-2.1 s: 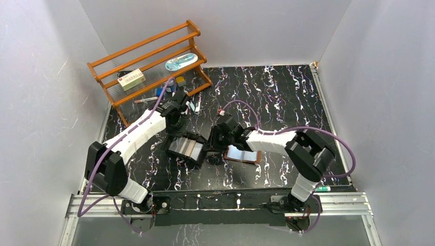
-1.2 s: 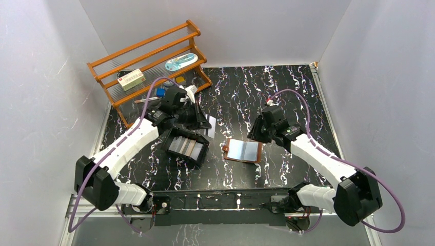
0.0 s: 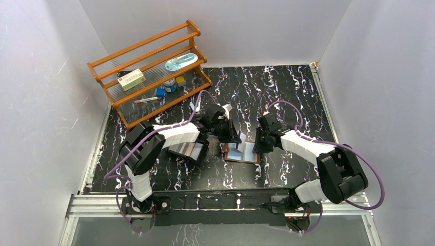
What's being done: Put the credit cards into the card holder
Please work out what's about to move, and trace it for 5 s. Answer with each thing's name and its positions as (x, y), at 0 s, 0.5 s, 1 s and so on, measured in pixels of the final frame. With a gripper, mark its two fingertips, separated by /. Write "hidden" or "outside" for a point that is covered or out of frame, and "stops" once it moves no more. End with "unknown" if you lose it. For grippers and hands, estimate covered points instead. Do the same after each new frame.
grey card with dark stripe: (241, 142) (237, 149) (236, 150) (237, 151) (237, 151) (238, 152) (239, 154) (239, 155) (237, 152) (235, 149) (234, 149)
brown open card holder: (242, 152) (242, 152) (242, 152) (242, 152) (241, 152) (241, 152) (240, 153) (239, 153) (236, 151) (233, 148) (233, 148)
robot's left gripper: (241, 142)/(241, 142) (240, 150)/(240, 150) (240, 151)/(240, 151) (241, 148)/(241, 148) (240, 150)/(240, 150) (242, 149)/(242, 149) (243, 148)/(243, 148) (243, 150)/(243, 150) (240, 151)/(246, 151) (236, 148)/(243, 147) (235, 147)/(242, 147)

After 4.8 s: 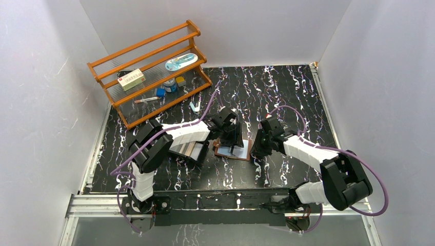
robot's left gripper: (235, 146)/(242, 146) (233, 145)/(241, 145) (232, 146)/(239, 146) (235, 147)/(242, 147) (239, 147)/(245, 146) (242, 148)/(250, 147) (238, 148)/(247, 147) (237, 147)/(246, 146) (229, 134)/(238, 135) (186, 128)/(196, 130) (173, 138)/(182, 141)
robot's right gripper: (251, 152)/(254, 153) (250, 151)/(253, 152) (249, 151)/(252, 152) (248, 152)/(251, 154) (249, 153)/(252, 154) (253, 152)/(256, 154) (252, 148)/(255, 150) (253, 149)/(256, 150) (253, 149)/(256, 151) (251, 141)/(255, 143) (251, 142)/(255, 143)

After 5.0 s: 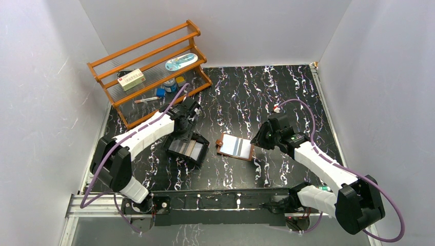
robot's left gripper: (175, 137)/(183, 141) (175, 138)/(183, 141) (176, 141)/(183, 143) (181, 143)/(185, 144) (184, 145)/(187, 145) (186, 144)/(188, 145) (182, 142)/(189, 143) (181, 144)/(188, 146) (185, 146)/(192, 148) stops
robot's right gripper: (251, 142)/(255, 143) (251, 142)/(255, 143) (252, 142)/(255, 143) (251, 142)/(255, 143) (251, 141)/(254, 142) (250, 141)/(253, 143) (250, 141)/(253, 142) (250, 141)/(253, 143) (249, 141)/(252, 143) (225, 154)/(228, 155) (211, 154)/(214, 155)

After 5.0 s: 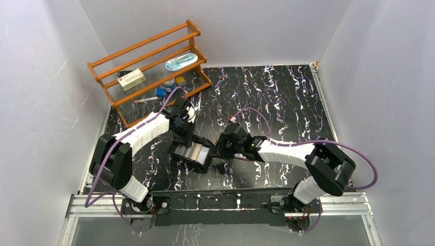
robot's left gripper: (188, 145)/(191, 146) (182, 143)/(189, 145) (181, 147)/(188, 148) (184, 146)/(188, 148) (185, 147)/(187, 147) (181, 143)/(188, 145) (178, 144)/(188, 147) (178, 145)/(190, 148) (180, 147)/(187, 149) (183, 144)/(184, 145) (184, 143)/(184, 143)
robot's right gripper: (211, 154)/(213, 155) (209, 154)/(212, 155) (204, 154)/(208, 156) (204, 154)/(207, 155) (203, 154)/(207, 156) (202, 154)/(206, 155) (202, 154)/(206, 155) (199, 152)/(203, 153) stops

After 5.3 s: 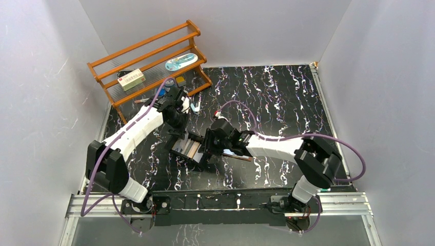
white printed credit card: (184, 141) (200, 128) (214, 126) (215, 126) (216, 127) (226, 130) (238, 135) (243, 145) (241, 145) stops
robot's left gripper: (184, 138)/(184, 138) (198, 128)/(198, 128) (211, 126)/(211, 126) (211, 126)/(211, 126) (212, 128)/(212, 128) (210, 131)/(212, 130) (214, 132)/(218, 132) (216, 140)/(219, 140) (217, 143)/(220, 143) (220, 147)/(220, 147) (221, 148)/(221, 148)
robot's right gripper: (199, 151)/(204, 151) (214, 133)/(219, 135) (215, 131)/(217, 134) (224, 126)/(226, 129) (221, 126)/(222, 128) (225, 128)/(225, 128) (244, 132)/(244, 132) (247, 142)/(247, 142) (245, 142)/(245, 142) stops

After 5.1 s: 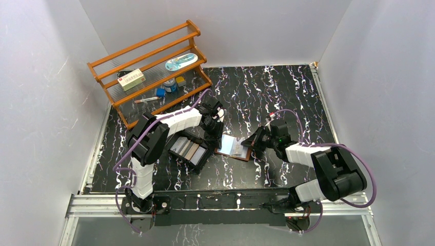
robot's left gripper: (221, 148)/(221, 148) (215, 141)/(221, 142) (219, 145)/(222, 145) (221, 147)/(222, 147) stops

